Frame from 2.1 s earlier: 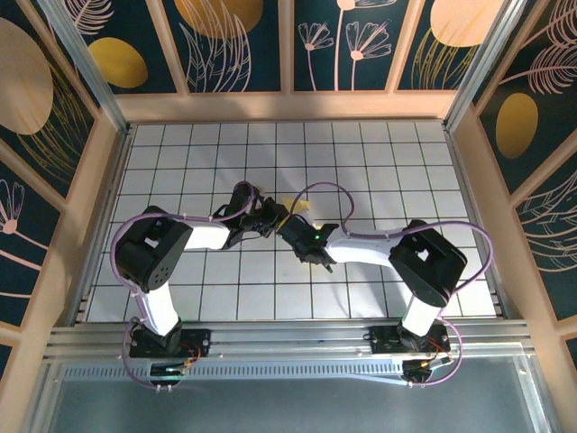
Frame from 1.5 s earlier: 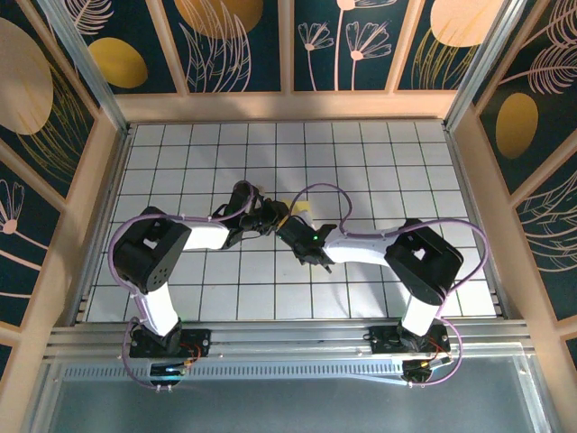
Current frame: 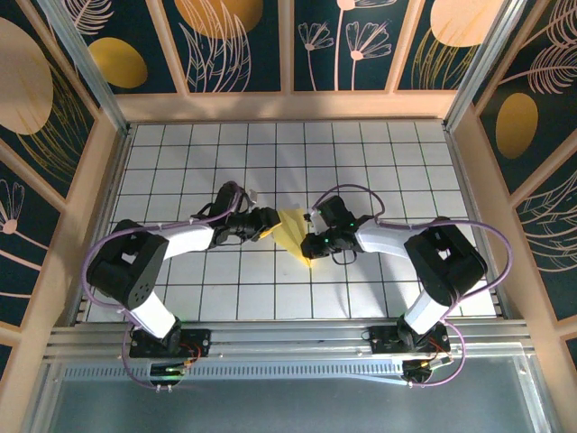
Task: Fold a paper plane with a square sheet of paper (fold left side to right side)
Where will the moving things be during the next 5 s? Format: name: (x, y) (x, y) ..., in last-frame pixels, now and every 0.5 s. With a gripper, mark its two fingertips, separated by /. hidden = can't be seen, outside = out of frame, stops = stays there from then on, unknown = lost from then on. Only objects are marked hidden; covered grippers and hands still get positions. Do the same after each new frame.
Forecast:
robot's right gripper: (303, 252)/(304, 252) (301, 253)/(302, 253) (301, 254)/(302, 254) (300, 255)/(302, 255) (297, 251)/(306, 250) (296, 241)/(305, 241) (291, 247)/(298, 247) (292, 246)/(295, 246) (293, 237)/(302, 237) (295, 237)/(301, 237) (299, 238)/(299, 238)

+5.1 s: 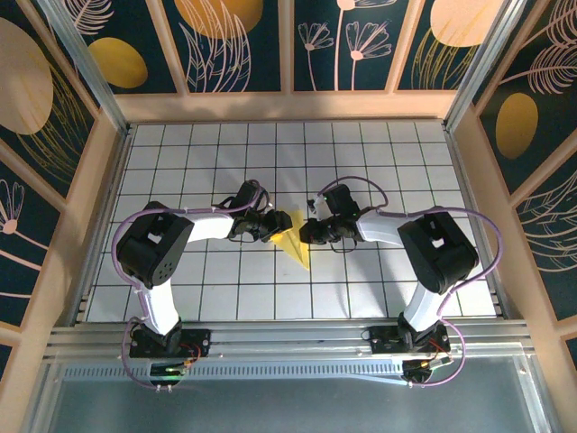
robot's left gripper: (281, 233)/(290, 227) (281, 233)/(290, 227) (281, 233)/(290, 227) (281, 233)/(290, 227) (281, 233)/(290, 227) (281, 233)/(290, 227) (281, 233)/(290, 227) (281, 233)/(290, 227) (281, 233)/(290, 227) (281, 233)/(291, 227) (281, 222)/(291, 216)

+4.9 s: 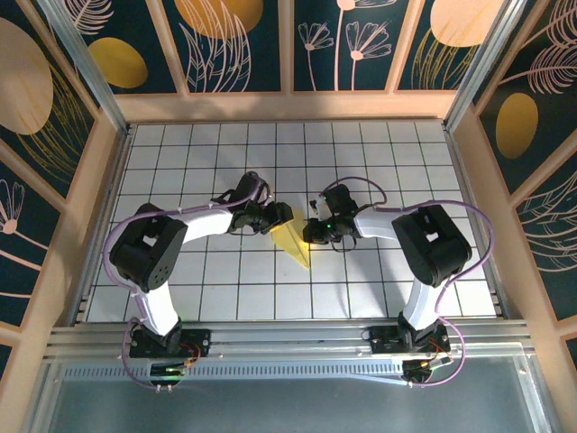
robot's left gripper: (280, 225)/(291, 218) (291, 221)/(293, 220) (289, 227)/(291, 226) stops
robot's right gripper: (304, 240)/(304, 240) (304, 240)/(304, 240) (304, 240)/(305, 240) (304, 240)/(304, 240) (306, 237)/(309, 237) (312, 228)/(314, 229) (301, 248)/(301, 248) (304, 258)/(304, 258) (305, 260)/(305, 260) stops

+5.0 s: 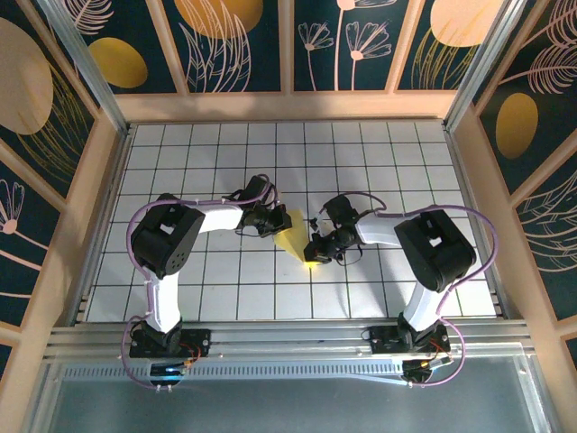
robot's left gripper: (289, 227)/(289, 227) (290, 228)/(290, 227) (290, 228)/(290, 228) (290, 228)/(290, 228) (290, 228)/(290, 228) (287, 225)/(288, 224) (299, 236)/(299, 236) (300, 241)/(300, 241) (298, 238)/(298, 238) (290, 230)/(290, 230) (275, 216)/(275, 216)

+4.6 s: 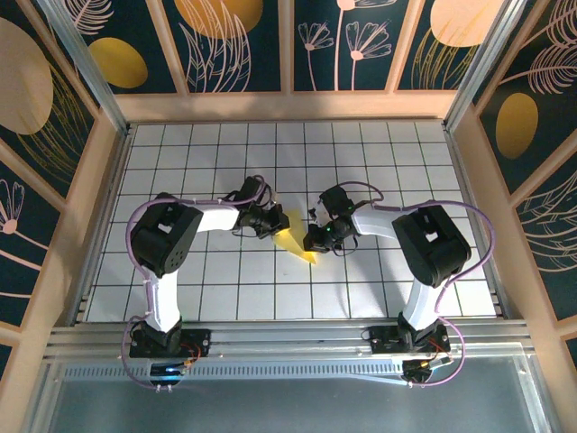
robot's left gripper: (288, 227)/(288, 227) (272, 214)/(272, 214) (269, 208)/(269, 208) (292, 229)/(292, 229) (291, 229)/(291, 229) (291, 229)/(291, 229) (291, 229)/(291, 229) (293, 230)/(293, 230) (294, 229)/(294, 229) (294, 229)/(294, 229) (293, 225)/(297, 223)
robot's right gripper: (306, 251)/(307, 251) (306, 251)/(306, 251) (306, 251)/(306, 251) (306, 251)/(306, 251) (306, 248)/(306, 248) (301, 251)/(302, 251) (304, 252)/(304, 252) (310, 256)/(310, 256) (316, 259)/(316, 259) (323, 268)/(323, 268) (329, 247)/(334, 248)

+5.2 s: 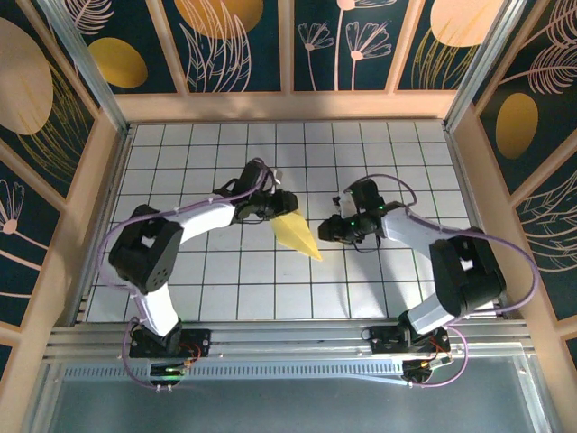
yellow paper plane: (295, 232) (295, 230) (296, 228) (292, 192) (288, 186) (287, 186) (287, 183) (290, 180) (292, 180) (292, 178) hidden
robot's left gripper: (290, 208)/(296, 206) (257, 213)/(267, 208) (248, 210)/(259, 203) (262, 182)/(267, 176) (284, 179)/(287, 175) (287, 179)/(288, 178) (287, 176)/(287, 176) (292, 172)/(292, 172) (293, 175)/(295, 173) (263, 171)/(272, 167) (203, 182)/(217, 174)
robot's right gripper: (319, 237)/(327, 239) (302, 230)/(310, 230) (304, 226)/(304, 226) (305, 191)/(305, 191) (297, 188)/(297, 188) (296, 189)/(297, 189) (310, 183)/(316, 183) (298, 201)/(303, 202) (298, 191)/(299, 191) (300, 185)/(301, 185) (305, 196)/(305, 196)

